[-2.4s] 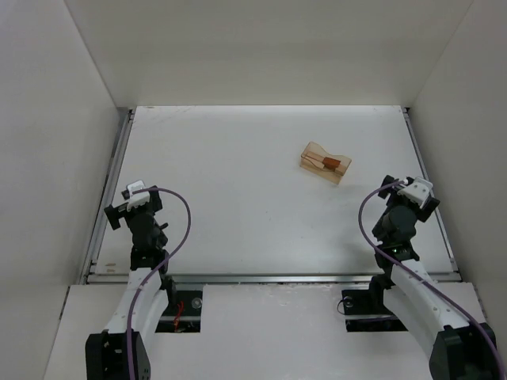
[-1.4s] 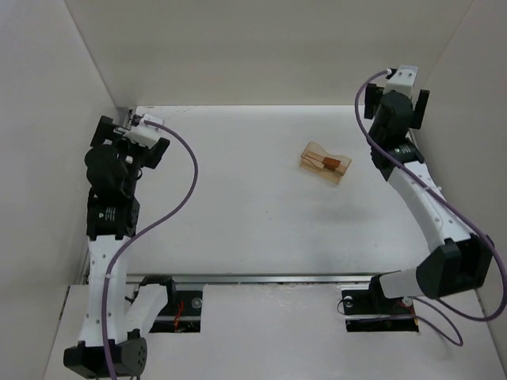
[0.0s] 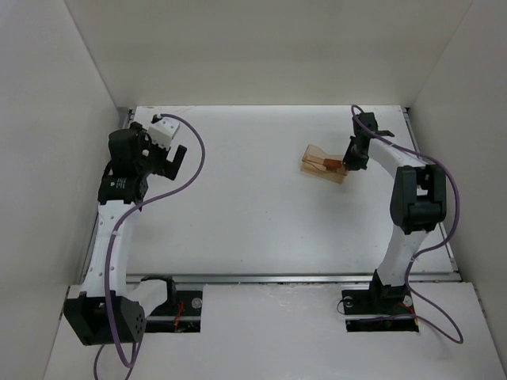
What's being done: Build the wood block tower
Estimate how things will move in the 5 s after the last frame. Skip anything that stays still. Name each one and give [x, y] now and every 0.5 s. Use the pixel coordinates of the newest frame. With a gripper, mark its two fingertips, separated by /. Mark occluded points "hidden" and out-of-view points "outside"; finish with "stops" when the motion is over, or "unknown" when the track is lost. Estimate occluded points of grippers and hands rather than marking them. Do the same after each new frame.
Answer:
translucent amber plastic box: [326, 164] [319, 168] [309, 178] [300, 191] [300, 191] [301, 191] [307, 187] [313, 182] [305, 187] [293, 193] [286, 195]
red-brown roof-shaped block: [332, 164] hidden hidden hidden hidden [294, 198] [302, 194] [309, 191] hidden hidden [291, 198]
long light wood block: [315, 165] hidden hidden hidden hidden [291, 184] hidden hidden hidden hidden hidden
long light wood block: [316, 159] hidden hidden hidden hidden [299, 185] hidden hidden hidden hidden hidden
small light wood cube: [341, 169] hidden hidden hidden hidden [304, 203] [308, 201] [312, 199] [304, 203] [299, 204] [297, 205]
robot's left gripper: [148, 143]/[178, 159] [147, 148]/[178, 163] [145, 148]/[176, 162] [151, 149]/[183, 164] [153, 151]/[184, 166] [153, 152]/[184, 167] [151, 154]/[182, 169] stops
robot's right gripper: [349, 169]/[349, 169] [350, 175]/[350, 175] [329, 190]/[329, 191] [310, 204]/[329, 216] [299, 190]/[315, 191] [308, 184]/[314, 184] [308, 185]/[308, 185] [327, 165]/[327, 165] [308, 174]/[313, 170] [291, 181]/[309, 170] [284, 189]/[307, 179]

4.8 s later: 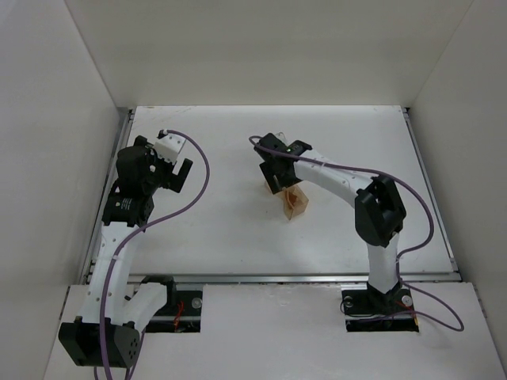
translucent amber plastic box: [286, 196] [286, 195] [289, 191] [301, 184] [310, 179] [320, 175] [336, 163] [332, 174] [337, 178] [341, 180] [342, 180]
red-brown roof-shaped block: [291, 198] [291, 197] [292, 194] [296, 189] [289, 187] stops
robot's right gripper: [284, 187]/[307, 176] [283, 192]/[302, 183] [283, 188]/[294, 183] [308, 172]/[320, 168] [305, 175]/[315, 170] [318, 173]/[329, 170] [334, 159]/[346, 161] [332, 170]/[341, 174] [337, 174]/[351, 182] [331, 162]/[347, 164] [330, 182]/[335, 182]

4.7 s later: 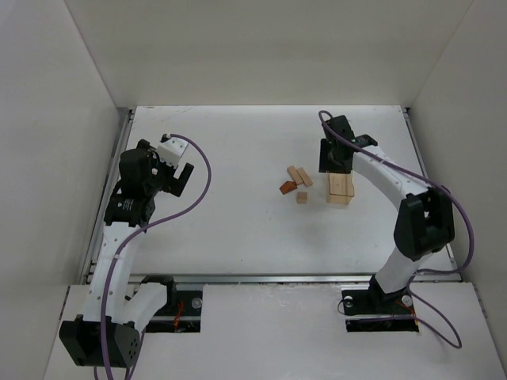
translucent amber plastic box: [341, 180] [343, 181] [364, 180] [369, 180] stops
long light wood block: [295, 175] [295, 175] [295, 175] [295, 175] [296, 176] [298, 177] [302, 181] [306, 186] [307, 188] [307, 188] [304, 179]
robot's left gripper: [152, 159]/[182, 175] [152, 159]/[182, 175] [152, 159]/[182, 175] [158, 156]/[186, 172] [162, 156]/[190, 171] [161, 161]/[189, 176] [161, 162]/[189, 176] [161, 162]/[189, 176] [161, 162]/[189, 176] [161, 162]/[189, 176] [171, 158]/[195, 177]
robot's right gripper: [325, 170]/[338, 171] [331, 187]/[332, 187] [351, 184]/[353, 184] [326, 158]/[348, 159] [287, 173]/[295, 171] [288, 174]/[296, 172] [293, 179]/[303, 176] [296, 184]/[307, 181] [302, 187]/[315, 184] [303, 191]/[314, 188] [303, 188]/[309, 186]

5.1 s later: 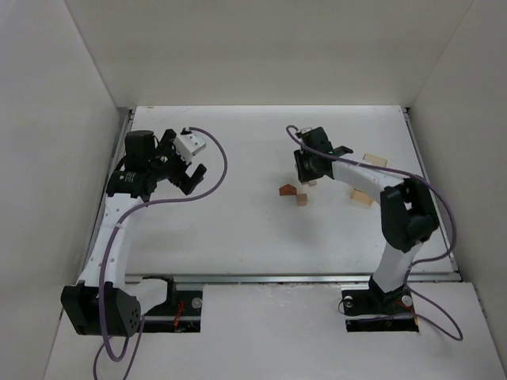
long light wood block: [303, 175] [284, 169] [271, 170] [269, 172] [269, 171] [264, 173] [248, 179] [244, 184] stops
robot's left gripper: [183, 154]/[203, 178] [224, 136]/[232, 168] [266, 151]/[262, 182] [270, 159]/[267, 175] [268, 163]/[266, 175] [266, 165]/[265, 173] [241, 179]/[242, 185] [245, 178]/[247, 185] [248, 178]/[248, 184] stops
robot's right gripper: [300, 178]/[306, 176] [284, 168]/[288, 163] [268, 177]/[271, 170] [267, 178]/[270, 171] [268, 176]/[271, 169] [268, 177]/[273, 167] [284, 181]/[297, 168] [302, 176]/[319, 166] [307, 176]/[325, 166] stops

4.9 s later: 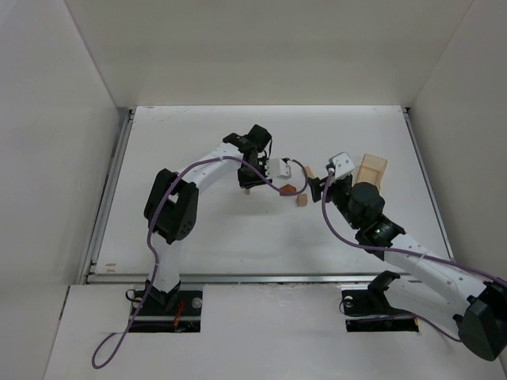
robot's left gripper: [249, 181]/[250, 188] [249, 181]/[250, 188] [247, 180]/[248, 191] [248, 182]/[249, 192] [248, 184]/[249, 190] [253, 181]/[253, 187] [255, 185]/[255, 191] [255, 183]/[254, 193] [255, 184]/[254, 196] stops

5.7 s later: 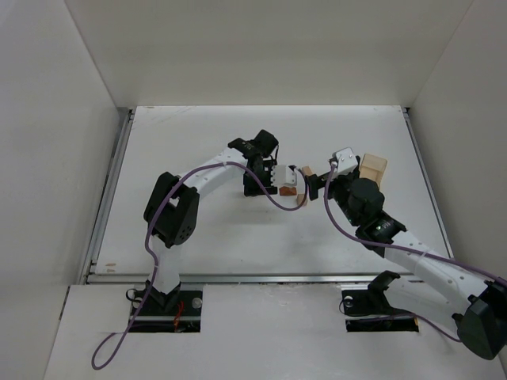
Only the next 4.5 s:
long light wood block: [309, 176] [309, 176] [309, 176] [309, 176] [309, 176] [309, 176] [310, 176] [312, 176] [307, 171] [295, 161]
robot's left gripper: [256, 181]/[255, 195] [254, 177]/[254, 192] [255, 174]/[256, 189] [258, 170]/[259, 186] [263, 167]/[267, 182] [250, 138]/[263, 149] [231, 132]/[246, 141] [231, 135]/[246, 144] [236, 141]/[249, 154] [266, 148]/[266, 172]
robot's right gripper: [305, 175]/[332, 163] [305, 175]/[331, 164] [304, 176]/[330, 165] [303, 175]/[329, 164] [313, 157]/[340, 152] [307, 144]/[332, 141] [305, 179]/[321, 176] [312, 181]/[317, 180] [312, 173]/[318, 171] [296, 169]/[301, 164]

